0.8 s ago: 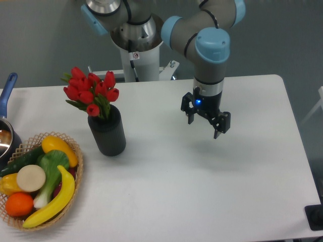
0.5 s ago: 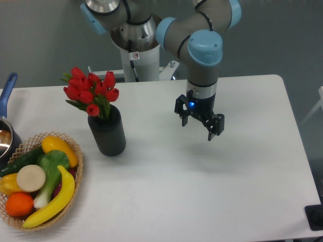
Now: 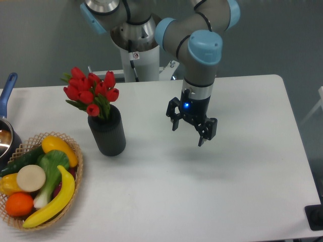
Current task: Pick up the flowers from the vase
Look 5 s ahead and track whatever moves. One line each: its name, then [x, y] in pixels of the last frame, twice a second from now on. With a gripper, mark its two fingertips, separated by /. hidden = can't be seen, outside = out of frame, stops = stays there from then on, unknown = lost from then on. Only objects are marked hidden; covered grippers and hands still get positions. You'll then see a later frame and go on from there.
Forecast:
gripper: [200, 144]/[176, 130] [187, 149]/[160, 132] [150, 132]/[128, 113] [156, 97]/[131, 85] [147, 93]/[123, 81] [134, 98]/[110, 83] [120, 108]/[100, 89] [108, 113]/[96, 100] [104, 108]/[104, 108] [109, 107]/[109, 107] [109, 103]/[109, 103]

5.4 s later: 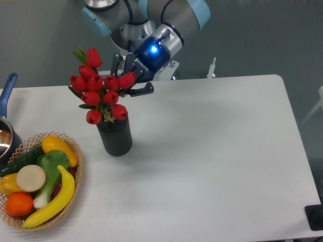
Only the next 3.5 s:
bouquet of red tulips: [101, 92] [104, 84] [110, 75] [122, 65] [141, 60] [179, 77] [204, 136] [214, 170]
gripper: [108, 100]/[108, 100] [112, 92]/[112, 92] [118, 82]/[118, 82] [127, 73]/[127, 73] [141, 68]/[141, 68] [189, 86]/[189, 86] [216, 124]/[216, 124] [224, 165]/[224, 165]

